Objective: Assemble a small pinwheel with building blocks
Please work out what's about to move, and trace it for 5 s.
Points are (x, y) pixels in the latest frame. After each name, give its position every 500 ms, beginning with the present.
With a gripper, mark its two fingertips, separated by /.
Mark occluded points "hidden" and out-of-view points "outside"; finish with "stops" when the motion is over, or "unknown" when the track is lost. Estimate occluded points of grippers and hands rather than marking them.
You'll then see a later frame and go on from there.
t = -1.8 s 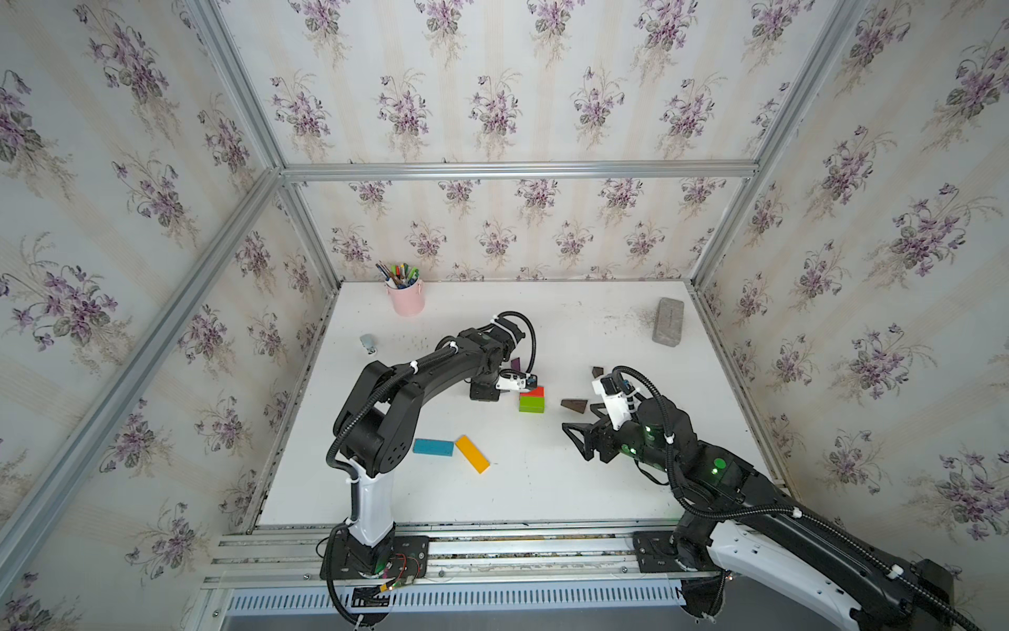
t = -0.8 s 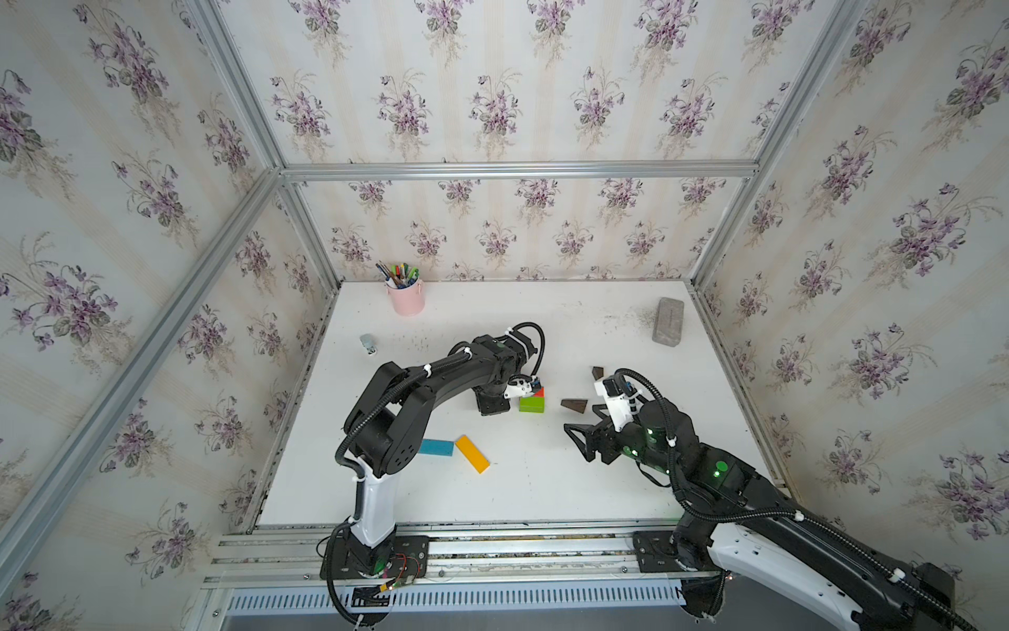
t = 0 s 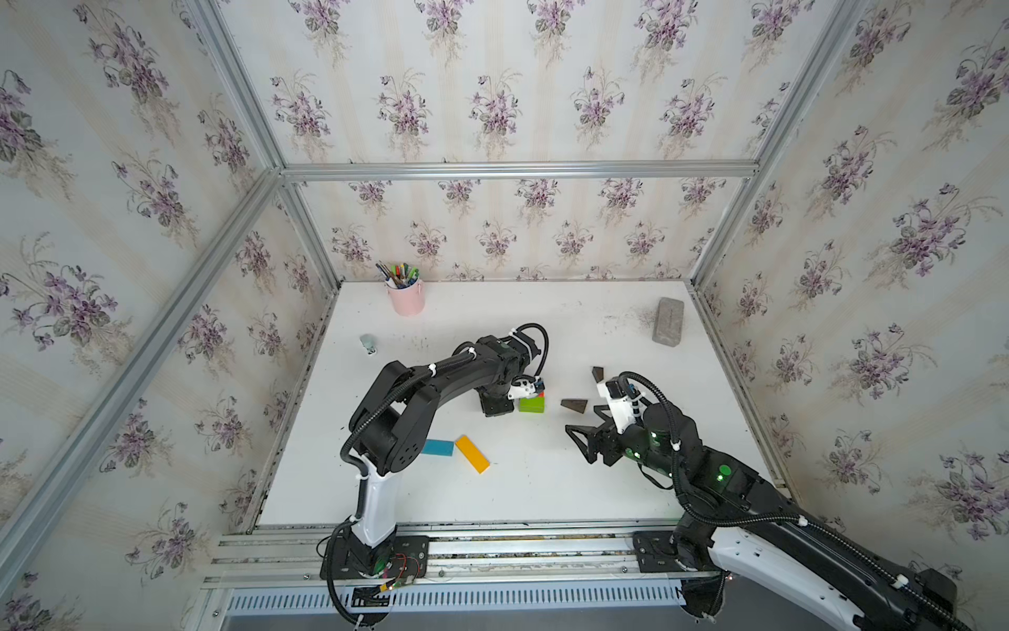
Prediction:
right gripper: (564, 428)/(593, 407) (566, 426)/(594, 407) (568, 426)/(596, 407) (568, 426)/(596, 407) (568, 426)/(596, 407) (568, 426)/(596, 407) (568, 426)/(596, 407) (568, 426)/(596, 407) (568, 426)/(596, 407) (569, 412)/(600, 395) (582, 394)/(605, 383)

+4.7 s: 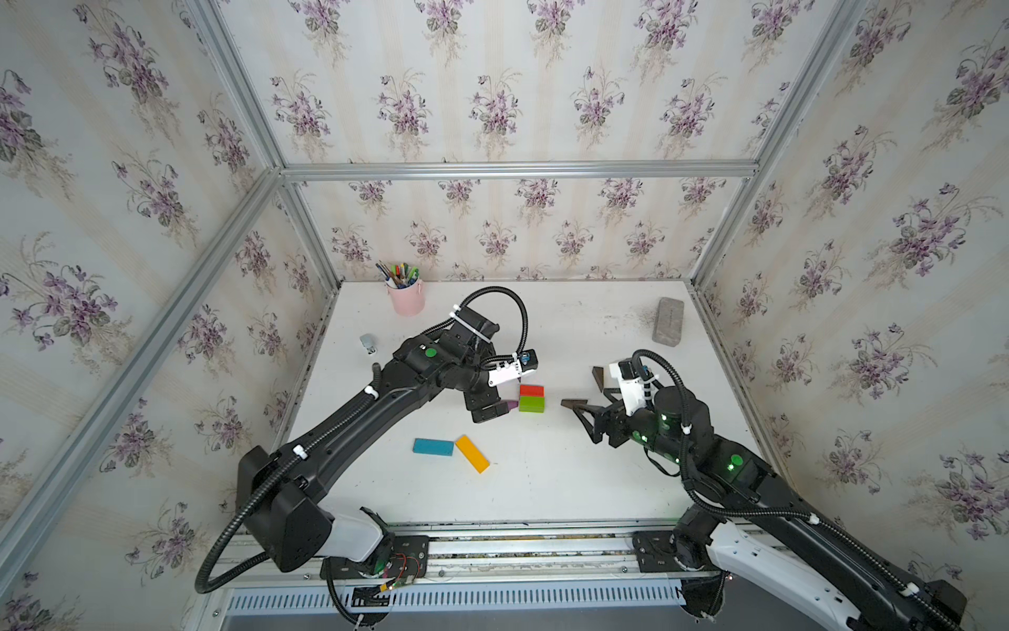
left gripper: (509, 410)/(501, 393) (513, 396)/(503, 380) (530, 388)/(516, 372) (536, 389)/(520, 373) (532, 387)/(517, 371) (528, 383)/(514, 368) (524, 374)/(511, 362) stops
right gripper: (569, 407)/(602, 390) (590, 385)/(607, 378) (599, 365)/(612, 362) (597, 364)/(609, 362) (595, 367)/(608, 365) stops

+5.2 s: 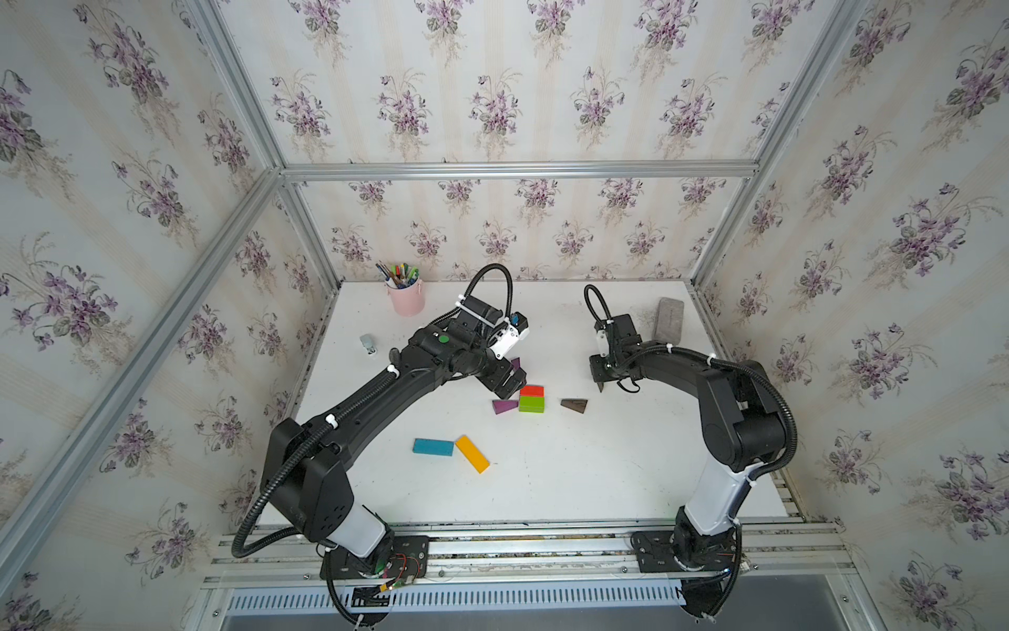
brown wedge block: (599, 377) (593, 373) (588, 368) (574, 367) (569, 368) (570, 369) (568, 368) (562, 365) (555, 367) (548, 370) (545, 368)
left gripper: (525, 375)/(512, 363) (525, 375)/(512, 363) (525, 375)/(512, 363) (522, 373)/(511, 360) (517, 370)/(508, 357) (510, 366)/(500, 353) (504, 362)/(495, 348) (500, 357)/(491, 343) stops
right gripper: (593, 374)/(604, 372) (587, 370)/(598, 368) (581, 365)/(592, 364) (568, 363)/(579, 362) (563, 363)/(574, 363) (564, 364)/(575, 364) (561, 363)/(572, 363) (556, 360)/(567, 362) (550, 363)/(561, 365) (543, 365)/(554, 369) (541, 363)/(552, 366)

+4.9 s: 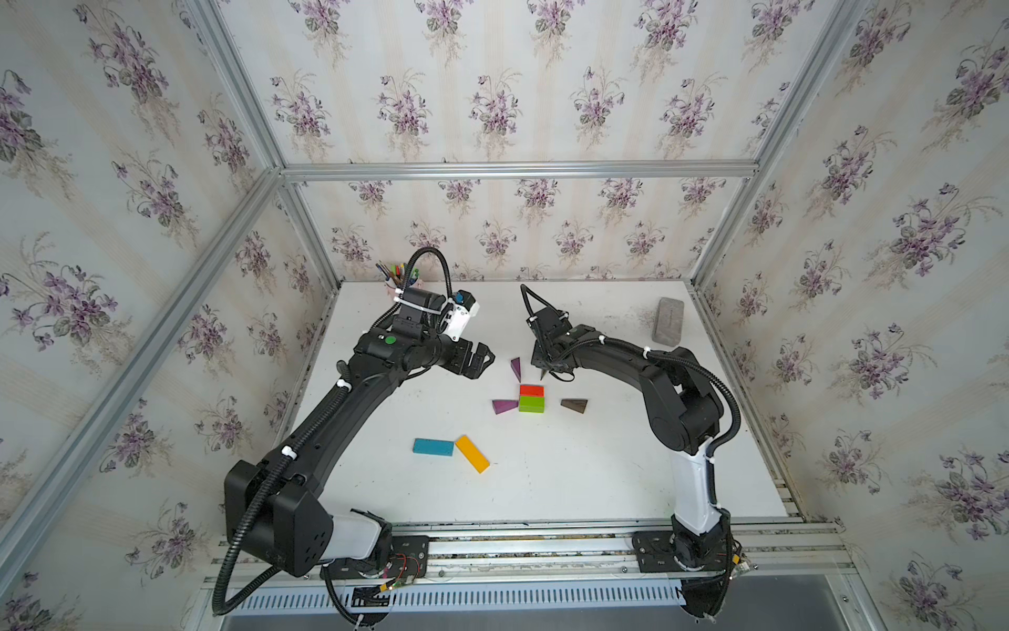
left gripper: (495, 358)/(486, 344) (494, 358)/(484, 344) (494, 356)/(484, 342) (494, 355)/(484, 342) (494, 355)/(484, 342) (494, 355)/(484, 342) (494, 355)/(483, 341) (494, 355)/(482, 341) (497, 358)/(485, 344) (502, 373)/(488, 360) (502, 388)/(486, 375)
right gripper: (541, 363)/(552, 366) (541, 364)/(552, 368) (541, 366)/(552, 369) (541, 366)/(552, 369) (541, 366)/(552, 369) (541, 366)/(552, 369) (539, 367)/(553, 371) (537, 362)/(552, 367) (560, 365)/(573, 377) (581, 383)/(592, 401) (576, 396)/(583, 412)

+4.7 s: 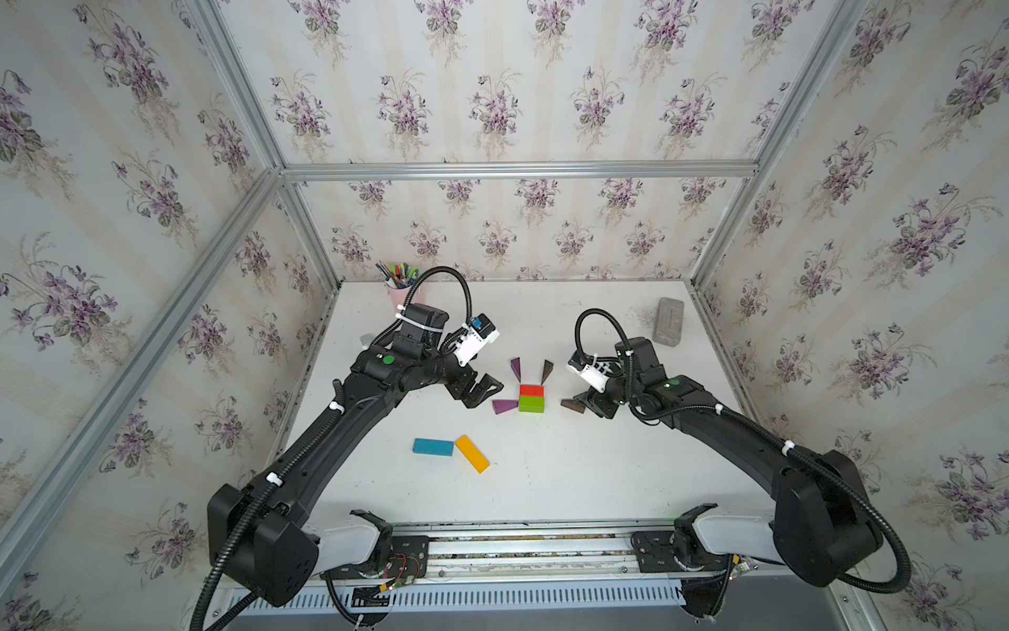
right gripper: (575, 396)/(585, 412) (576, 396)/(582, 412) (578, 397)/(579, 413) (579, 398)/(575, 413) (578, 398)/(575, 412) (577, 399)/(574, 411) (576, 396)/(573, 409) (573, 398)/(570, 410) (570, 404)/(567, 417) stops

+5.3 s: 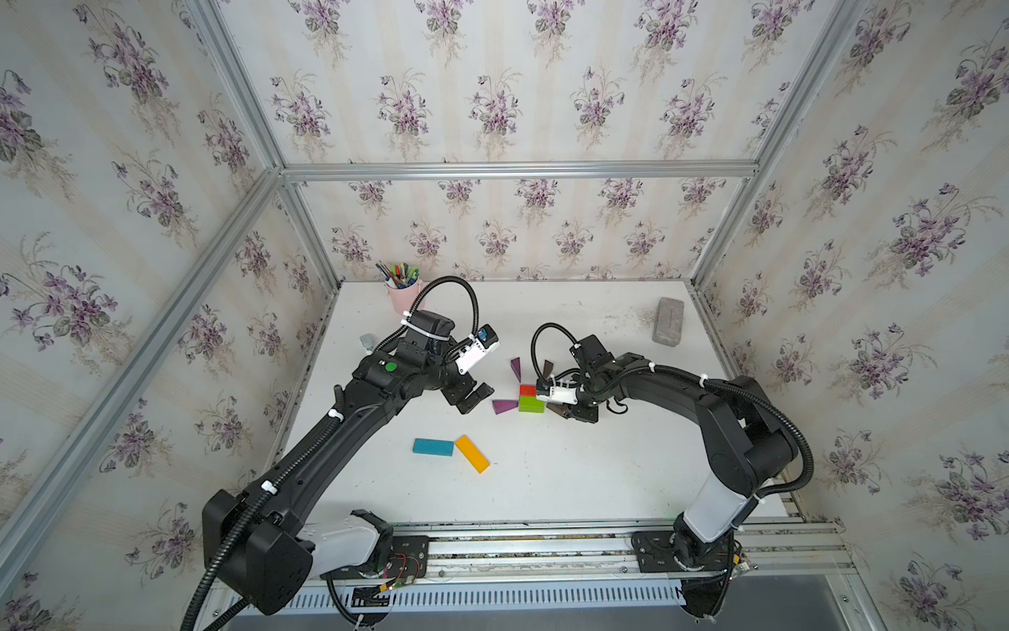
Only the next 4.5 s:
left gripper: (494, 390)/(478, 379) (494, 390)/(477, 378) (494, 390)/(476, 377) (492, 388)/(476, 376) (491, 385)/(475, 374) (501, 397)/(487, 384) (514, 411)/(503, 396) (523, 425)/(511, 410) (530, 425)/(518, 413) (534, 426)/(522, 416)
right gripper: (564, 402)/(561, 415) (562, 404)/(559, 416) (559, 405)/(556, 418) (559, 405)/(555, 418) (560, 404)/(556, 418) (567, 394)/(575, 400) (576, 382)/(599, 377) (597, 362)/(623, 369) (605, 359)/(630, 370) (607, 358)/(632, 371)

